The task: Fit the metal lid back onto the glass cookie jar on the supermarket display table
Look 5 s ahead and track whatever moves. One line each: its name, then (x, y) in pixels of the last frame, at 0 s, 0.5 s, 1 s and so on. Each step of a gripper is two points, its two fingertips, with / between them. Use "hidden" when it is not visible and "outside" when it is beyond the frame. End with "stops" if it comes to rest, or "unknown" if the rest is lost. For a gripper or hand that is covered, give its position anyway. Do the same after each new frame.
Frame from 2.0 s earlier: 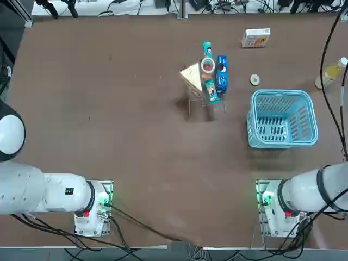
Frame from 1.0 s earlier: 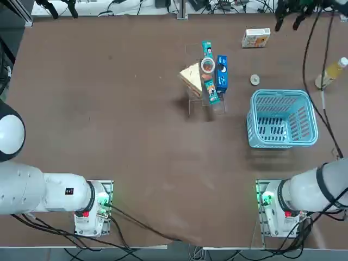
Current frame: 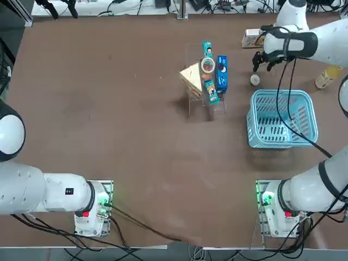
round metal lid: (255, 80) (255, 80) (255, 80) (255, 80) (255, 80) (256, 77) (257, 71) (258, 66) (246, 54) (225, 50) (211, 57)
right gripper: (254, 71)/(268, 71) (252, 74)/(265, 74) (250, 78)/(263, 77) (248, 79)/(261, 79) (249, 80)/(260, 80) (251, 77)/(259, 77) (253, 71)/(260, 71) (255, 66)/(261, 66) (243, 53)/(249, 53) (221, 48)/(228, 50) (208, 54)/(214, 57)

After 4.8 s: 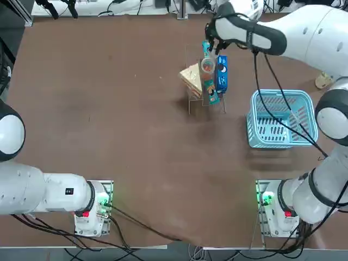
round metal lid: (213, 54) (210, 59) (208, 63) stops
right gripper: (210, 52)/(216, 54) (206, 57)/(212, 60) (205, 61)/(211, 64) (204, 63)/(210, 66) stops

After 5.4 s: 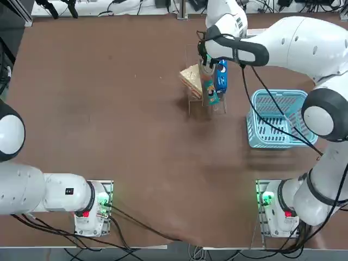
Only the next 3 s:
right gripper: (204, 65)/(211, 69) (204, 60)/(212, 63) (204, 54)/(212, 58) (222, 40)/(232, 44) (251, 26)/(265, 29) (287, 20)/(308, 19) (296, 16)/(319, 13)

